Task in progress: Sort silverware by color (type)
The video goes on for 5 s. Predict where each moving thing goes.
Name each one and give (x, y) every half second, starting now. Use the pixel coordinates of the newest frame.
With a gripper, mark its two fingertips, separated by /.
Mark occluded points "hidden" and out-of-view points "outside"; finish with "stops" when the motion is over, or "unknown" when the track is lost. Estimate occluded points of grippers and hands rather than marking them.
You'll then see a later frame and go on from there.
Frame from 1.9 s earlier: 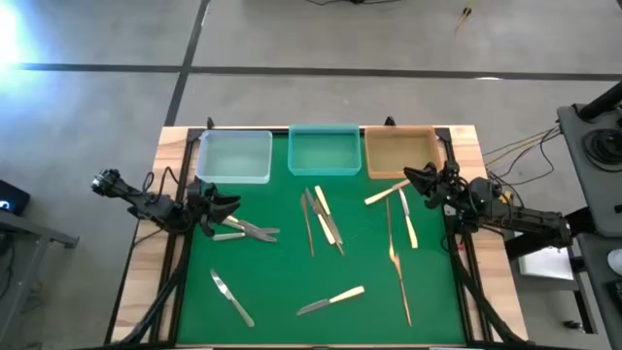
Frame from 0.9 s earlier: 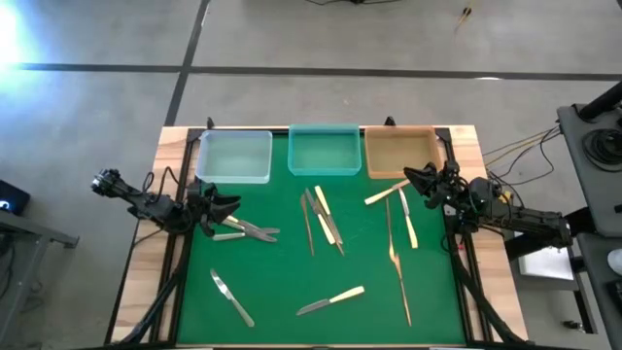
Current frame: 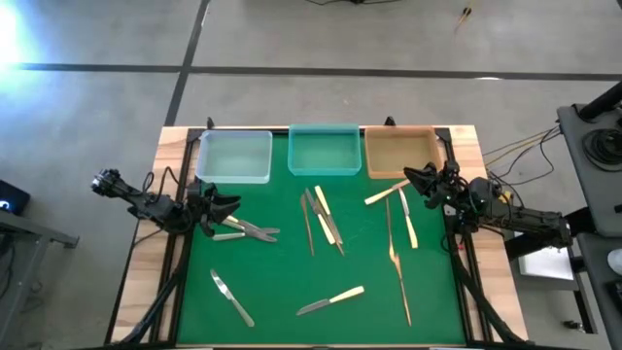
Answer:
robot's left gripper: (241, 199)/(240, 204) (241, 199)/(240, 204) (242, 200)/(242, 206) (241, 201)/(240, 207) (246, 193)/(246, 201) (265, 199)/(270, 206) (283, 206)/(289, 213) (301, 209)/(308, 217) (291, 216)/(296, 223) (297, 215)/(301, 219) (307, 219)/(311, 222)

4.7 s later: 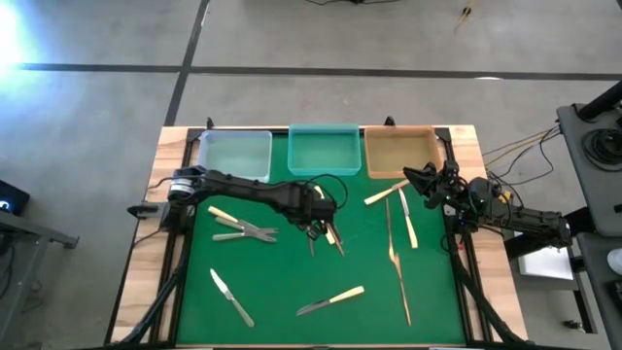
robot's left gripper: (298, 215)/(302, 219) (312, 223)/(316, 225) (313, 235)/(321, 235) (308, 236)/(316, 236) (304, 237)/(312, 238) (305, 240)/(306, 241) (306, 218)/(307, 218) (270, 171)/(271, 171) (213, 160)/(213, 160) (217, 154)/(218, 156) (222, 158)/(225, 162)

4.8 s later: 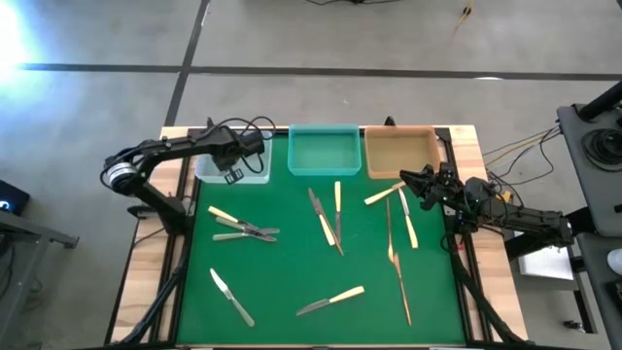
robot's left gripper: (218, 154)/(220, 157) (240, 179)/(243, 183) (226, 232)/(227, 238) (215, 239)/(217, 244) (217, 240)/(220, 244) (215, 241)/(217, 246) (230, 228)/(231, 233) (221, 226)/(222, 230) stops

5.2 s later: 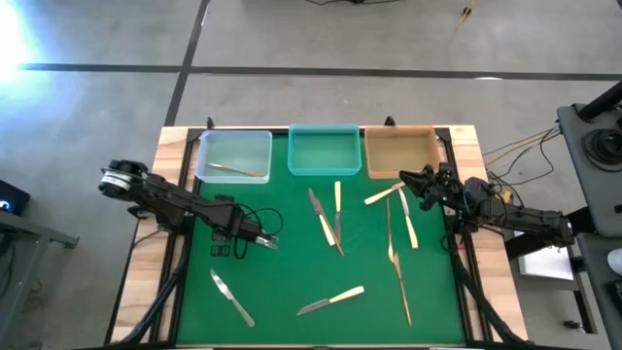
grey-handled knife: (246, 235) (248, 230) hidden hidden hidden hidden (322, 162) stops
robot's left gripper: (222, 226)/(222, 231) (222, 229)/(221, 233) (230, 238)/(230, 238) (279, 223)/(279, 223) (328, 164)/(328, 165) (313, 157)/(313, 157) (305, 154)/(306, 158) (300, 170)/(301, 174) (241, 203)/(243, 206) (216, 215)/(217, 218) (217, 216)/(218, 219)

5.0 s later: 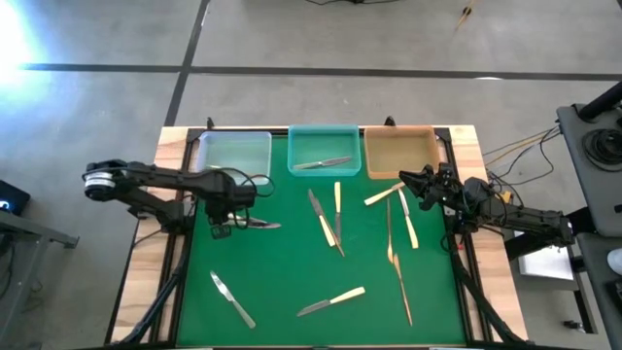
robot's left gripper: (217, 216)/(218, 219) (215, 216)/(216, 219) (212, 218)/(213, 220) (219, 217)/(220, 220) (227, 219)/(227, 220) (228, 219)/(228, 219) (241, 214)/(241, 214) (248, 212)/(249, 216) (231, 211)/(231, 217) (229, 205)/(228, 211) (226, 206)/(225, 211)

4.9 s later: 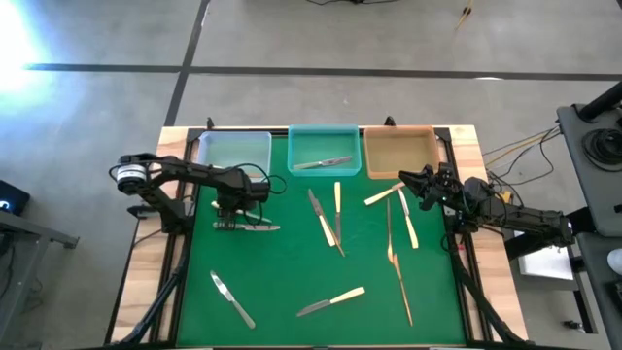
cream-handled knife: (242, 212) (246, 205) hidden (305, 137) (309, 130) (316, 123) (331, 125) (346, 131) (363, 141) (380, 152) (384, 145)
robot's left gripper: (225, 205)/(225, 211) (227, 207)/(227, 209) (261, 190)/(261, 191) (293, 150)/(293, 152) (291, 133)/(292, 135) (299, 140)/(300, 142) (319, 137)/(320, 139) (330, 143)/(331, 144) (352, 148)/(352, 150) (372, 162)/(372, 163) (378, 160)/(378, 161)

